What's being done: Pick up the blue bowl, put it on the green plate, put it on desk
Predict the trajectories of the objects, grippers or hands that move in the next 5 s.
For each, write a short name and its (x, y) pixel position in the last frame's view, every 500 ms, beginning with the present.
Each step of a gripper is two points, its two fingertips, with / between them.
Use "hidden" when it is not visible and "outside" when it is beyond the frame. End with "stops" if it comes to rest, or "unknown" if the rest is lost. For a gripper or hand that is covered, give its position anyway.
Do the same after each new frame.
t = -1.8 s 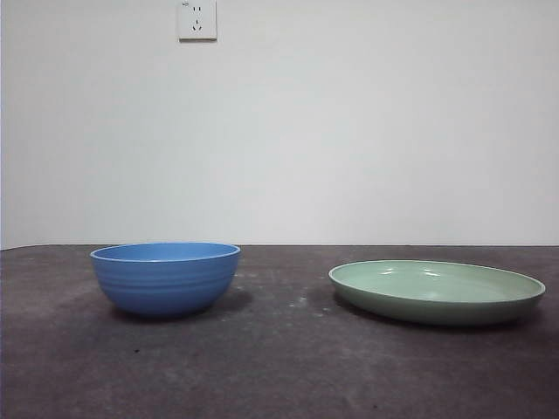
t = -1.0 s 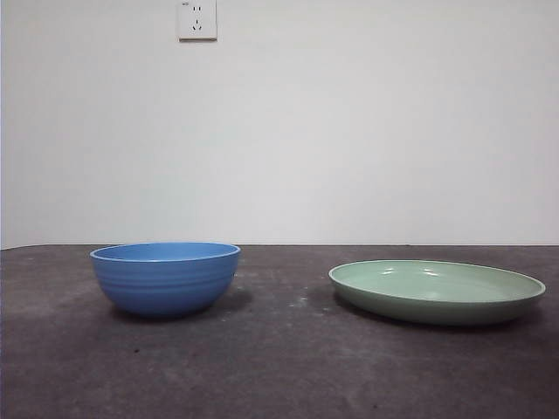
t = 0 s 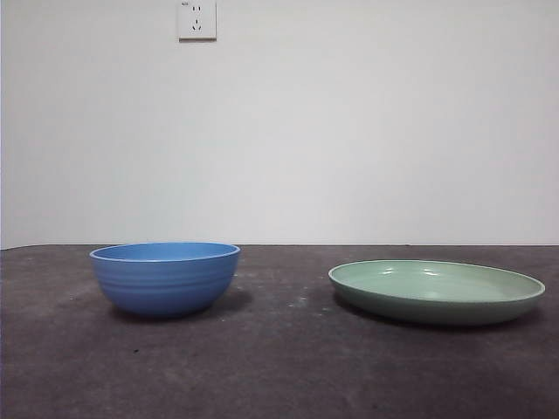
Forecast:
left gripper: outside outside (2, 9)/(5, 4) (7, 15)/(13, 3) outside (2, 80)/(56, 8) (23, 97)/(86, 42) (67, 161)/(132, 136) (74, 246)/(139, 232) (88, 278)/(134, 269) (101, 272)/(125, 268)

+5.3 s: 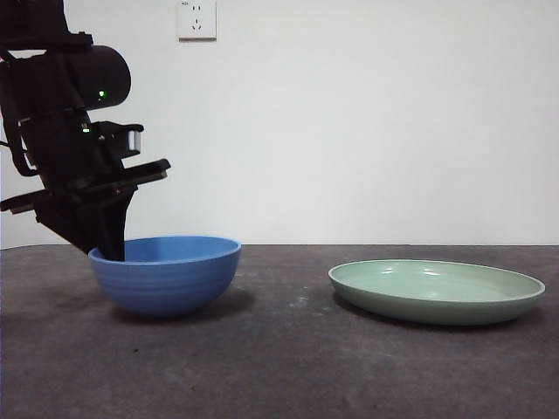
blue bowl: (165, 276) (192, 182) (278, 94) (360, 141) (422, 209) (424, 262) (425, 267) stops
left gripper: (109, 266)/(118, 265) (134, 176)/(142, 175) (217, 102)/(225, 97) (299, 150)/(307, 146) (357, 212)/(365, 209) (360, 261)/(368, 258) (359, 266)/(369, 260) (340, 253)/(386, 244) (326, 157)/(369, 142) outside outside

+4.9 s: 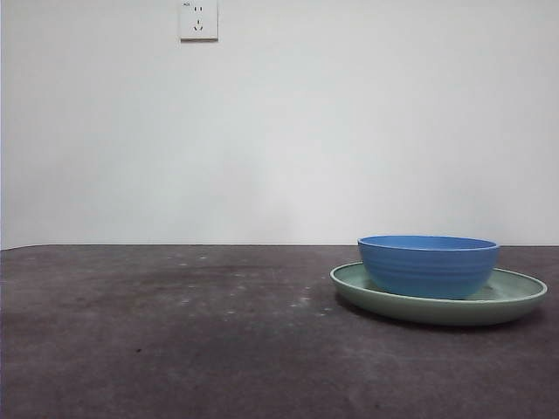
blue bowl: (427, 269) (427, 269) (427, 269) (427, 269) (427, 269) (427, 269) (427, 269) (427, 269) (424, 261) (396, 216) (328, 188)
green plate: (437, 292) (437, 292) (437, 292) (437, 292) (437, 292) (437, 292) (437, 292) (437, 292) (434, 285) (407, 242) (334, 215)
left gripper: outside (153, 59)/(187, 5) (142, 40)/(176, 0) (141, 38)/(175, 0) (141, 39)/(174, 0) (139, 41)/(173, 0) stops
right gripper: outside outside outside outside outside (552, 124)/(557, 140) (525, 220)/(552, 237) (504, 274)/(535, 287) (511, 277)/(520, 282) (482, 226)/(490, 230) (415, 201)/(422, 206)

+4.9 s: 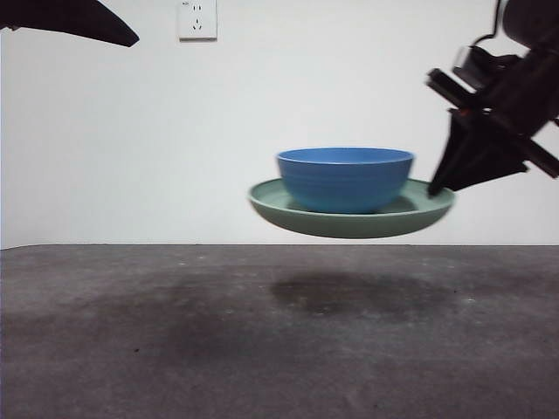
blue bowl: (345, 181) (264, 218) (257, 264) (254, 267) stops
green plate: (351, 208) (268, 245) (259, 290) stops
left gripper: (137, 42)/(171, 0) (137, 42)/(171, 0) (136, 43)/(170, 0) (134, 45)/(168, 0) (133, 45)/(168, 0) (133, 45)/(168, 0) (133, 45)/(168, 0) (138, 24)/(154, 1) (141, 12)/(147, 1) (141, 12)/(147, 1) outside
right gripper: (431, 194)/(438, 199) (354, 231)/(361, 235) (346, 275)/(353, 279) (367, 164)/(388, 177) (407, 71)/(435, 95) (434, 21)/(461, 55) (438, 10)/(462, 46) (442, 19)/(456, 37) (437, 20)/(445, 29) stops

